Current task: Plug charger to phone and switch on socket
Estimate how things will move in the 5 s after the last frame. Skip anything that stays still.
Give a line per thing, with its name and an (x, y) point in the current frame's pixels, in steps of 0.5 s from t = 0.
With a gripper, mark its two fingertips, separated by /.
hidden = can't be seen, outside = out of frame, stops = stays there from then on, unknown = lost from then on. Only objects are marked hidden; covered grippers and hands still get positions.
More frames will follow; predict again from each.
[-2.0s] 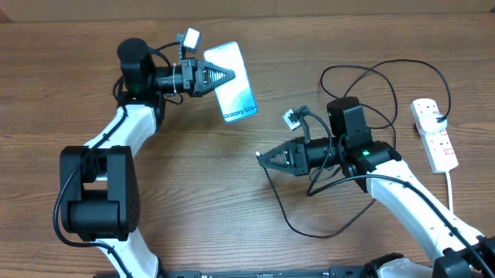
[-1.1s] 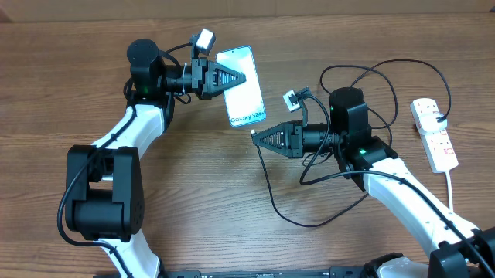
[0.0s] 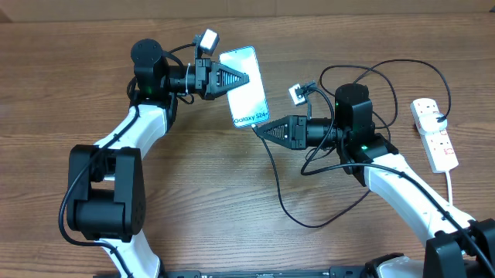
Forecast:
Galaxy smartphone: (244, 86) (246, 86) (248, 86) (250, 86) (250, 94) (227, 90) (238, 95) (241, 100) (243, 104) (245, 108) (243, 117)
black charger cable plug: (256, 130) (257, 130) (258, 130) (258, 130) (259, 136) (240, 131) (249, 138) (250, 142) (250, 146) (251, 150) (248, 158)
robot's left gripper: (247, 81)/(247, 81) (249, 82)/(249, 82) (253, 81)/(253, 81) (254, 81)/(254, 81) (254, 92)/(254, 91) (233, 89)/(233, 89) (242, 90)/(242, 90) (245, 97)/(245, 97) (251, 99)/(251, 99) (251, 107)/(251, 107) (246, 112)/(246, 112)
robot's right gripper: (260, 131)/(260, 131) (259, 131)/(259, 131) (259, 128)/(259, 128) (259, 127)/(259, 127) (259, 133)/(259, 133) (258, 145)/(264, 148) (246, 159)/(253, 161) (249, 156)/(249, 156) (249, 157)/(249, 157) (249, 161)/(249, 161) (249, 161)/(254, 162)

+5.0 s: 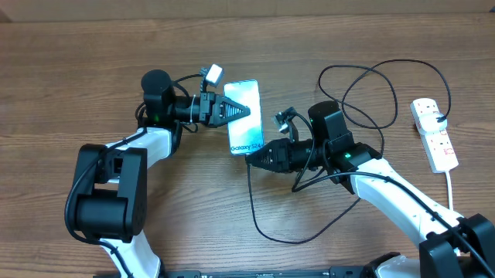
Galaxy smartphone: (244, 117) (238, 104) (252, 115) (254, 143) (245, 154) (241, 162) (237, 164) (224, 164) stops
black charger cable plug: (247, 159) (251, 143) (270, 145) (256, 179) (240, 191) (238, 198) (238, 199) (226, 199) (221, 201) stops
robot's left gripper: (248, 113)/(248, 113) (242, 100)/(242, 100) (254, 111)/(254, 111) (258, 141)/(258, 141) (241, 149)/(242, 149) (244, 159)/(244, 159) (243, 160)/(243, 160) (223, 162)/(223, 162) (222, 163)/(226, 163) (221, 163)/(231, 161) (220, 163)/(232, 161)
robot's right gripper: (249, 161)/(254, 161) (250, 160)/(268, 164) (281, 130)/(304, 141) (298, 140)/(319, 153) (302, 152)/(328, 165) stops

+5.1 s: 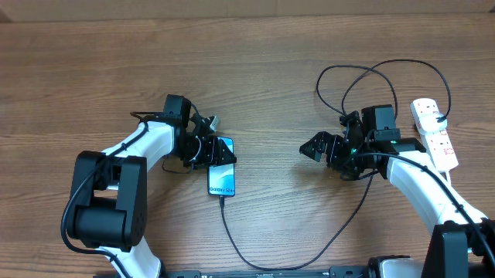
robot's left gripper: (220, 163)/(232, 161) (215, 165)/(230, 162) (215, 164)/(232, 161) (213, 160)/(230, 158) (208, 158)/(226, 156) (194, 156)/(221, 154) (178, 119)/(214, 118) (126, 124)/(175, 123) (81, 203)/(137, 197) (83, 234)/(136, 226) (103, 206)/(152, 197)

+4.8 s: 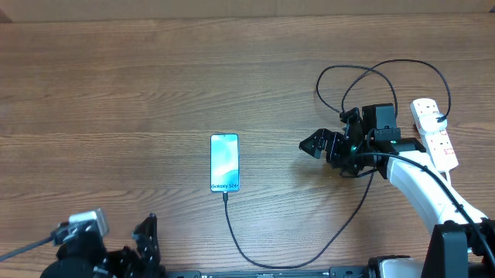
robot's left gripper: (103, 226)/(152, 217) (93, 181)/(143, 173) (85, 177)/(137, 168) (87, 180)/(138, 171) (85, 165)/(135, 154) (113, 168)/(152, 152) (112, 172)/(151, 154) (111, 174)/(151, 157) (114, 184)/(153, 166) (116, 198)/(155, 180) (116, 199)/(155, 180)
robot's right gripper: (303, 147)/(328, 158) (316, 149)/(316, 149) (366, 144)/(366, 144) (419, 149)/(419, 149) (463, 153)/(463, 153) (458, 133)/(458, 133) (452, 127)/(452, 127) (454, 129)/(454, 129) (450, 132)/(450, 132) (451, 130)/(451, 130) (446, 133)/(446, 133)

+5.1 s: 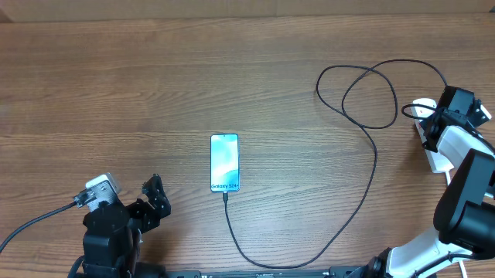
robot's left gripper: (116, 199)/(155, 180) (116, 199)/(155, 180) (116, 199)/(155, 180) (116, 199)/(155, 180) (115, 187)/(153, 167) (93, 165)/(127, 140) (71, 195)/(103, 174) (90, 181)/(113, 157) (102, 185)/(125, 160) stops
robot's right gripper: (446, 133)/(446, 133) (445, 133)/(445, 133) (442, 135)/(442, 135) (432, 141)/(432, 141) (457, 114)/(457, 114) (490, 104)/(490, 104) (480, 107)/(480, 107) (482, 104)/(482, 104) (478, 114)/(479, 114) (441, 120)/(492, 126) (396, 156)/(437, 164)

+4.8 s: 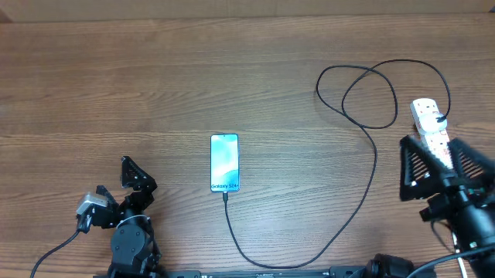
robot's left gripper: (102, 186)/(125, 160) (101, 186)/(125, 160) (101, 186)/(125, 160) (101, 186)/(125, 160) (101, 186)/(125, 160) (101, 186)/(125, 160) (101, 186)/(125, 160) (104, 176)/(138, 157) (124, 165)/(166, 160) (129, 163)/(171, 162) (130, 163)/(172, 162)
robot's right gripper: (405, 141)/(450, 142) (389, 160)/(436, 163) (348, 151)/(390, 133) (348, 157)/(387, 148) (354, 156)/(393, 154) stops

